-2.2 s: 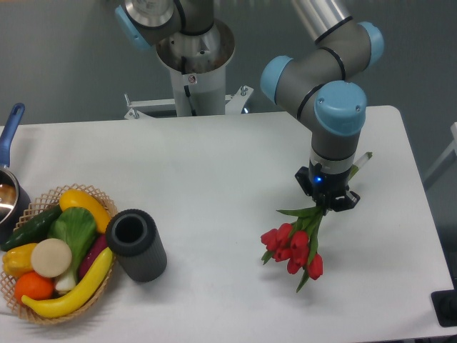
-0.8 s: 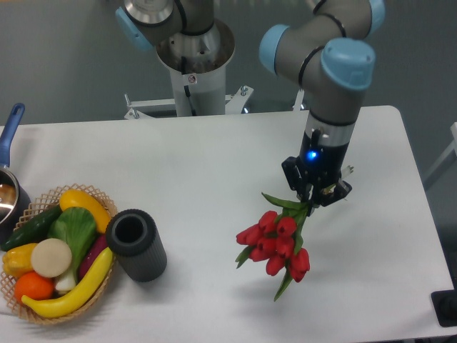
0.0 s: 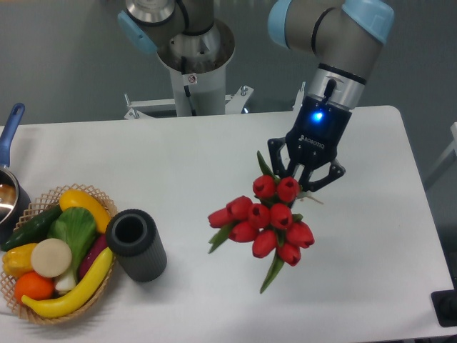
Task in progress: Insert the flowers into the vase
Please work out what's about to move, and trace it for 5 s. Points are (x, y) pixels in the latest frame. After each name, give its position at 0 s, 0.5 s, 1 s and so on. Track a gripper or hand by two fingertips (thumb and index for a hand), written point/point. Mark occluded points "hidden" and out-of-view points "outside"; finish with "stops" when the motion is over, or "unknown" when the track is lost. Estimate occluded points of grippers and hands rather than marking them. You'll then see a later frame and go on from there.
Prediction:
red tulip bouquet: (266, 219) (239, 191) (200, 176) (162, 161) (136, 176) (109, 191) (89, 204) (81, 206) (83, 207) (90, 217) (93, 223)
gripper: (292, 205)/(292, 205) (254, 196)/(252, 195) (203, 190)/(201, 189) (173, 180)/(172, 178) (147, 198)/(145, 195) (129, 204)/(127, 202) (115, 215)/(113, 212) (108, 216)/(106, 212) (109, 216)/(107, 212) (116, 225)/(114, 220) (120, 230)/(117, 225)

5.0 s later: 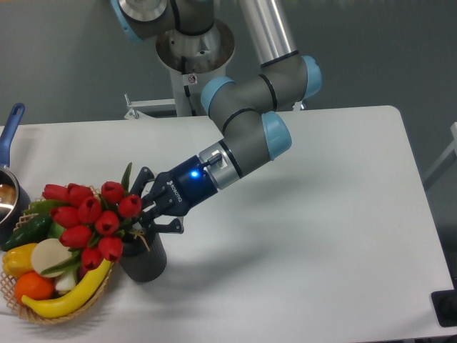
red tulip bouquet: (93, 223) (94, 224) (94, 226) (94, 229) (94, 228) (94, 228) (94, 228) (94, 228) (94, 228) (130, 234) (179, 240)
dark grey ribbed vase: (137, 246) (137, 246) (137, 246) (137, 246) (137, 246) (137, 246) (137, 246) (137, 246) (137, 245) (165, 248) (206, 255)
human hand: outside outside outside outside outside outside outside (96, 307)/(140, 287) (106, 279)/(157, 258) (145, 271)/(191, 249) (182, 278)/(234, 260)
gripper: (120, 230)/(117, 225) (122, 230)/(118, 224) (122, 230)/(119, 223) (127, 236)/(118, 218) (132, 235)/(121, 216) (159, 231)/(144, 208) (209, 225)/(183, 197) (257, 212)/(220, 182) (299, 201)/(259, 179) (337, 184)/(297, 170) (350, 166)/(312, 153)

